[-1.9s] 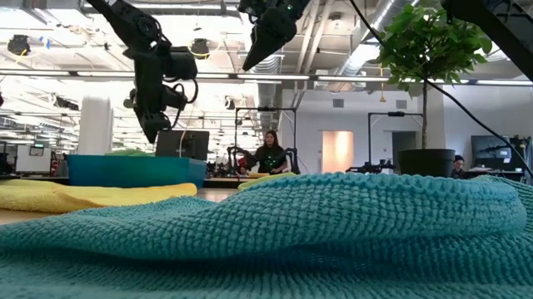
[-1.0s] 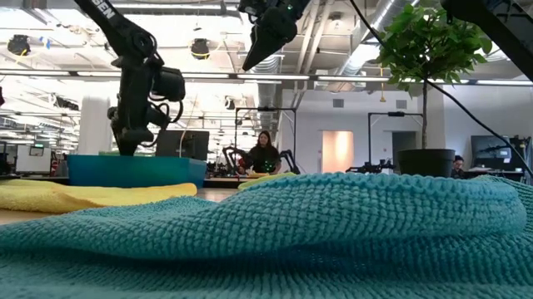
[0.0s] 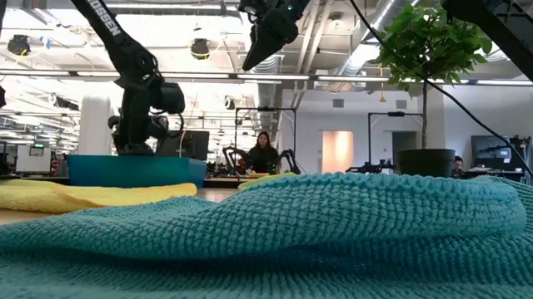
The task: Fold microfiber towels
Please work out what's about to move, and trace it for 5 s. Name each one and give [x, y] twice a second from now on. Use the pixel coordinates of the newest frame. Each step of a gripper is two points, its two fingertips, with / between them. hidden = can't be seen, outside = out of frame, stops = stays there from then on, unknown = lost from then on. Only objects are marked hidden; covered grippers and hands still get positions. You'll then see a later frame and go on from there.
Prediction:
yellow towel: [87, 196] [87, 196] [87, 196] [87, 196] [87, 196] [87, 196] [87, 196] [87, 196] [87, 196] [90, 196] [127, 184]
robot's left gripper: [124, 164]/[126, 170] [142, 121]/[147, 124] [144, 85]/[144, 81] [78, 75]/[71, 67] [52, 61]/[37, 49] [52, 61]/[37, 49] [59, 60]/[47, 49] [64, 60]/[53, 49] [64, 60]/[53, 49] [75, 61]/[65, 53] [58, 94]/[49, 92]
robot's right gripper: [246, 69]/[244, 70] [259, 37]/[256, 39] [293, 21]/[284, 28] [249, 22]/[238, 29] [185, 77]/[176, 81] [143, 149]/[134, 149] [165, 192]/[153, 189] [182, 210]/[171, 202] [178, 210]/[173, 206] [188, 205]/[187, 205] [223, 136]/[223, 136]

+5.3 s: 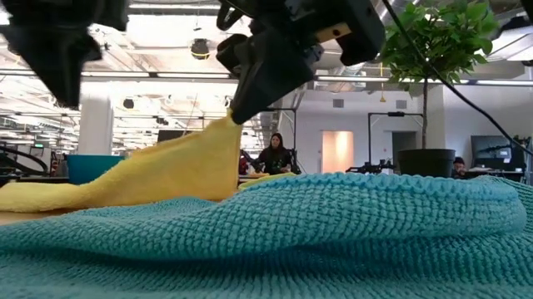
robot's left gripper: [77, 106]/[66, 102] [115, 128]/[103, 119] [94, 175]/[85, 167] [99, 186]/[88, 179] [90, 193]/[79, 186] [86, 196]/[74, 187] [91, 195]/[77, 186] [90, 197]/[80, 189] [87, 198]/[78, 192] [75, 198]/[74, 198] [76, 179]/[75, 179]
robot's right gripper: [239, 119]/[238, 119] [242, 124]/[242, 124] [241, 124]/[240, 124] [240, 123]/[240, 123] [240, 124]/[240, 123] [239, 126]/[238, 126] [238, 128]/[237, 128] [239, 128]/[239, 128] stops

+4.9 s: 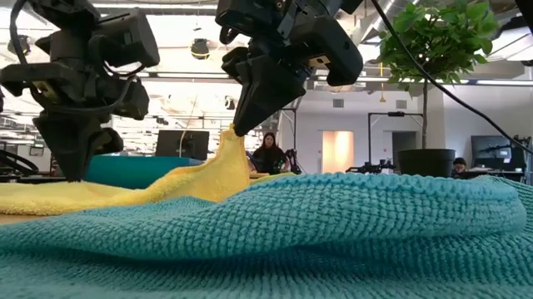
yellow towel: [147, 184] [142, 184] [153, 184] [153, 184] [153, 184] [153, 184] [146, 177] [139, 173] [139, 176] [138, 176] [129, 183]
robot's left gripper: [75, 183]/[75, 183] [77, 177]/[77, 177] [82, 179]/[75, 175] [78, 187]/[69, 184] [68, 189]/[65, 188] [65, 190]/[65, 190] [48, 158]/[48, 158] outside outside [8, 165]/[8, 165] outside
robot's right gripper: [239, 132]/[239, 132] [238, 132]/[237, 132] [237, 133]/[237, 133] [237, 133]/[237, 133] [237, 134]/[237, 134] [237, 134]/[237, 134] [209, 122]/[208, 122] [210, 124]/[210, 124] [214, 128]/[214, 128] [211, 124]/[211, 124] [208, 122]/[208, 121]

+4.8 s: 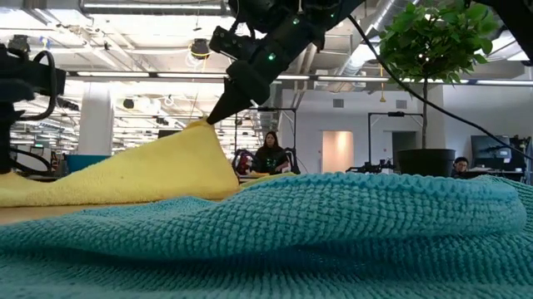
yellow towel: [140, 175] [112, 194] [114, 194] [114, 194] [114, 194] [111, 193] [109, 190] [124, 184] [168, 181] [186, 178] [204, 176]
robot's left gripper: outside/[0, 172] outside outside [13, 135]/outside outside outside [9, 174]/[9, 174] [128, 166]/[127, 166] [198, 148]/[198, 148] [232, 139]/[232, 139] [239, 140]/[238, 141]
robot's right gripper: [209, 122]/[209, 122] [207, 122]/[209, 121] [209, 116]/[212, 114] [219, 104]/[218, 104] [214, 92]/[213, 95] [219, 101]/[218, 104] [237, 112]/[235, 115] [266, 108]/[260, 111] [286, 68]/[280, 76] [296, 69]/[288, 77] [299, 70]/[291, 78]

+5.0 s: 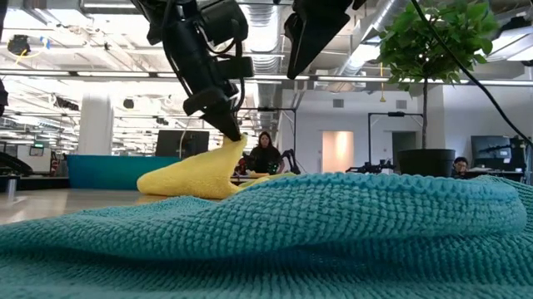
yellow towel: [204, 176] [204, 184] [204, 188] [204, 188] [204, 188] [204, 188] [204, 188] [204, 188] [205, 188] [198, 186] [183, 179]
robot's left gripper: [239, 140]/[238, 141] [245, 135]/[243, 139] [217, 153]/[215, 153] [207, 180]/[204, 178] [205, 183]/[201, 183] [208, 177]/[203, 179] [215, 175]/[210, 176] [221, 181]/[215, 182] [218, 194]/[211, 195] [207, 195]/[206, 195] [194, 162]/[194, 162]

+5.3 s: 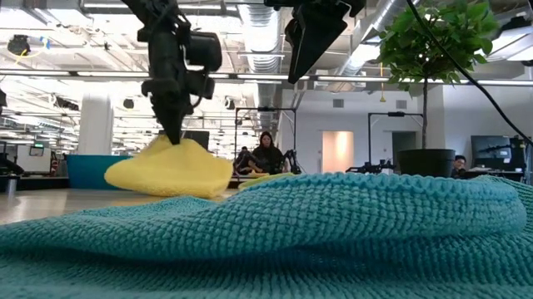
yellow towel: [171, 170] [157, 161] [156, 155] [157, 155] hidden hidden hidden hidden hidden hidden hidden
lime green towel: [275, 184] [275, 184] [275, 184] [275, 184] [275, 184] [275, 184] [275, 184] [275, 184] [273, 184] [271, 185] [258, 188]
robot's left gripper: [175, 145]/[175, 145] [158, 140]/[158, 140] [150, 140]/[150, 140] [150, 142]/[150, 142] [154, 133]/[157, 135] [191, 103]/[187, 103] [236, 144]/[230, 148] [258, 183]/[254, 188] [253, 191]/[250, 196] [242, 198]/[242, 198] [214, 196]/[214, 196]
robot's right gripper: [300, 76]/[292, 82] [300, 76]/[292, 82] [300, 76]/[292, 82] [299, 75]/[291, 82] [298, 76]/[290, 81] [324, 51]/[315, 60] [350, 37]/[342, 49] [358, 44]/[349, 55] [360, 46]/[351, 56] [362, 48]/[355, 59] [373, 111]/[356, 111]

